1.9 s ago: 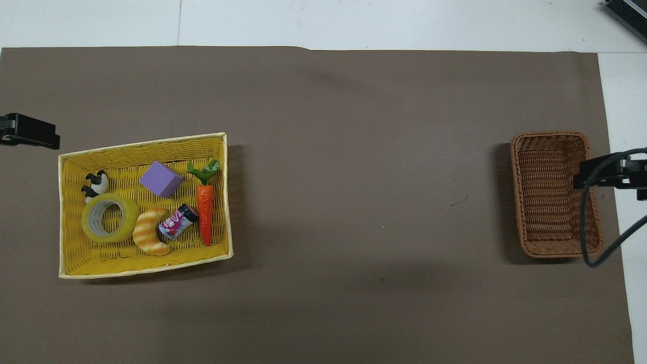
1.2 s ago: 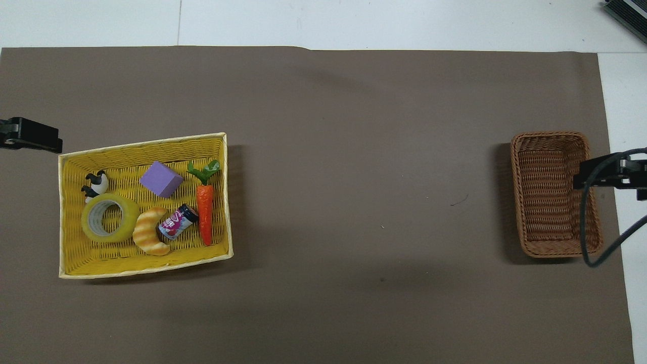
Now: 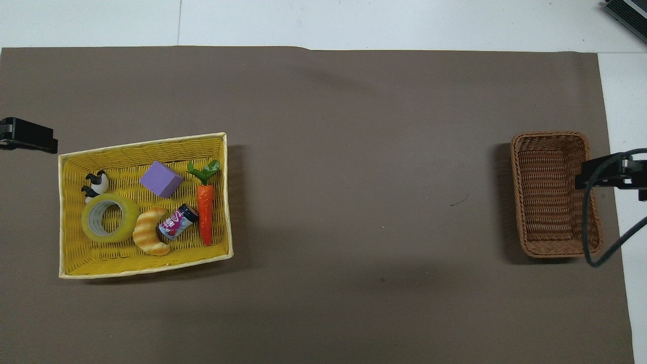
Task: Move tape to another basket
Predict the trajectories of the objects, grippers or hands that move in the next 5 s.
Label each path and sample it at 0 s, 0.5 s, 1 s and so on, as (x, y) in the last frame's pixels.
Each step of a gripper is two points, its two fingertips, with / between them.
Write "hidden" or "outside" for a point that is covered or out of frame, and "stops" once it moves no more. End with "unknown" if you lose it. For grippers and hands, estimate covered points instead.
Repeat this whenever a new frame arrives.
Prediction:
yellow tape roll: (110, 217) (110, 217) (110, 217) (110, 217) (110, 219) (107, 217) (93, 201) (122, 181) (202, 182) (268, 194) (291, 195)
robot's left gripper: (52, 149)/outside (44, 168)/outside (65, 200)/(17, 207) (93, 216)/(52, 224) (112, 230)/(81, 237) (102, 228)/(93, 231) (79, 207)/(69, 210) (115, 180)/(105, 181) (201, 187)/(191, 189) (259, 198)/(249, 200) (280, 203)/(271, 205)
robot's right gripper: (640, 192)/(580, 182) (638, 197)/(578, 189) (629, 202)/(570, 200) (610, 202)/(554, 201) (494, 186)/(447, 183) (419, 194)/(376, 194) (366, 195)/(323, 196) (327, 205)/(285, 206) (330, 203)/(288, 203) (340, 206)/(299, 202) (340, 206)/(298, 203)

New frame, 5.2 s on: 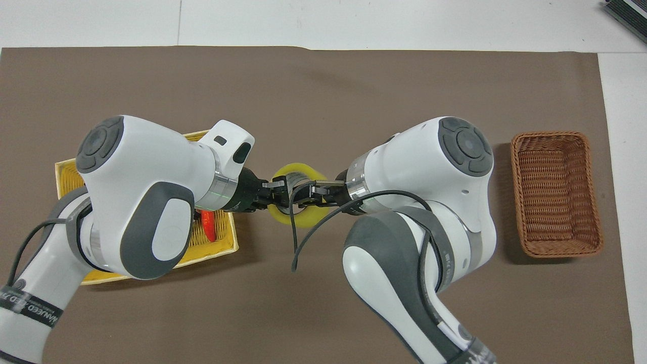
yellow tape roll: (298, 195) (305, 195) (311, 201) (320, 197) (369, 175) (450, 173) (561, 180) (562, 181) (557, 188) (553, 186) (553, 181)
robot's left gripper: (287, 201)/(279, 204) (295, 202)/(286, 206) (294, 185)/(270, 198) (265, 159)/(229, 182) (233, 168)/(191, 182) (138, 162)/(93, 169) (88, 160)/(38, 156) (69, 168)/(14, 163) (50, 177)/outside stops
robot's right gripper: (342, 206)/(302, 203) (330, 204)/(313, 203) (326, 208)/(326, 208) (337, 200)/(337, 200) (412, 177)/(411, 177) (527, 181)/(526, 182) (574, 172)/(573, 173) (565, 185)/(565, 185) (564, 179)/(556, 185) (579, 144)/(553, 165) (590, 123)/(553, 141)

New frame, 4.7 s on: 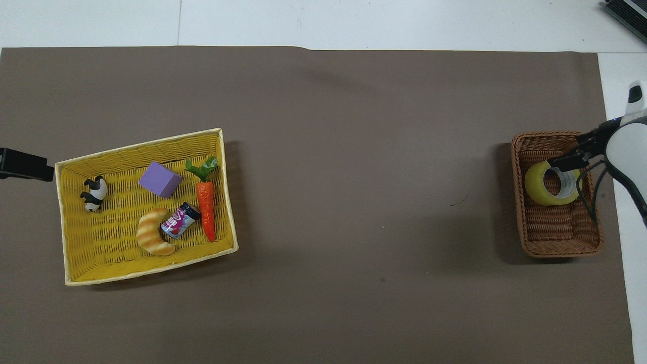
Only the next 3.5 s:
robot's right gripper: (580, 129)/(551, 151) (585, 131)/(544, 143) (582, 160)/(533, 160) (636, 179)/(580, 176) (646, 204)/(588, 197) (637, 188)/(579, 182) stops

